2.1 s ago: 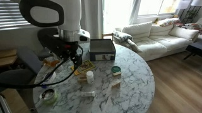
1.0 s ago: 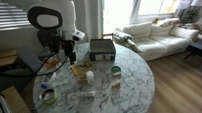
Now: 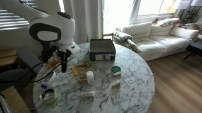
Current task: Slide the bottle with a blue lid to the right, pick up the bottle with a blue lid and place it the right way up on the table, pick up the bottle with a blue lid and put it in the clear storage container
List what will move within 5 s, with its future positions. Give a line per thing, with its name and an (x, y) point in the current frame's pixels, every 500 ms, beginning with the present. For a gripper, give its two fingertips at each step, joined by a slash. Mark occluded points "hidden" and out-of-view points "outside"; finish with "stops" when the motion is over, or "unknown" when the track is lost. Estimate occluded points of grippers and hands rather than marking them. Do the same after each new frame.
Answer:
white bottle with blue lid: (49, 79) (49, 79) (49, 79) (49, 79) (49, 79) (49, 79) (49, 79) (49, 79) (52, 78) (57, 75) (59, 74)
gripper: (64, 72)/(64, 63) (57, 71)/(61, 61) (45, 75)/(52, 65) (44, 76)/(51, 66) (37, 77)/(42, 67) (29, 83)/(30, 72) (34, 87)/(35, 77) (27, 90)/(29, 79) (36, 90)/(39, 81) (47, 88)/(49, 79) (49, 85)/(52, 77)

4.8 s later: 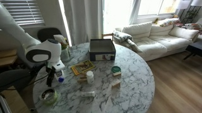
white bottle with blue lid: (59, 74) (59, 74) (59, 74) (59, 74) (59, 74) hidden hidden hidden hidden (61, 73) (62, 71)
gripper: (50, 86)/(53, 78) (46, 83)/(49, 74) (54, 79)/(59, 69) (55, 79)/(60, 69) (58, 82)/(66, 73) (58, 82)/(67, 74) (57, 80)/(66, 74) (59, 79)/(66, 75) (61, 78)/(67, 74) (62, 78)/(67, 73) (64, 74)/(69, 69)

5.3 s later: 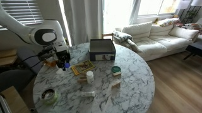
gripper: (65, 70)/(69, 66) (66, 70)/(68, 65) (66, 70)/(68, 65) (68, 67)/(68, 63) (69, 66)/(68, 62) (69, 66)/(67, 62) (68, 67)/(66, 62) (66, 68)/(63, 62) (68, 68)/(66, 63) stops

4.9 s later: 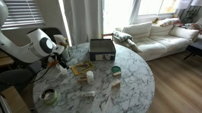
white bottle with blue lid: (63, 68) (63, 68) (63, 68) (63, 68) (63, 68) (63, 68) (63, 61) (62, 53) (62, 50) (56, 46) (50, 42)
gripper: (69, 68)/(66, 62) (68, 68)/(66, 63) (68, 69)/(66, 64) (66, 69)/(64, 63) (64, 69)/(63, 64) (64, 69)/(62, 65) (63, 61)/(61, 57) (63, 54)/(60, 50) (64, 47)/(61, 44) (55, 36)/(51, 32) (51, 41)/(48, 37)

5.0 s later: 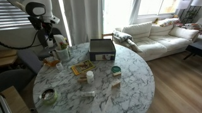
white bottle with blue lid: (50, 42) (53, 44) (54, 44) (53, 42) (52, 41) (51, 40) (52, 42) (53, 44) (54, 45) (55, 47) (57, 48)
gripper: (51, 41)/(48, 37) (55, 43)/(53, 40) (56, 43)/(54, 39) (54, 40)/(54, 37) (52, 39)/(51, 36) (52, 39)/(51, 36) (49, 40)/(47, 38) (52, 42)/(51, 41) (54, 44)/(53, 43) (55, 45)/(55, 44) (55, 46)/(56, 44)

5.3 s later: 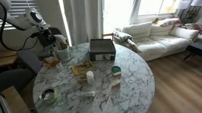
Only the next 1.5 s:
gripper: (55, 47)/(57, 44) (56, 42)/(59, 40) (56, 31)/(56, 30) (56, 25)/(51, 22)

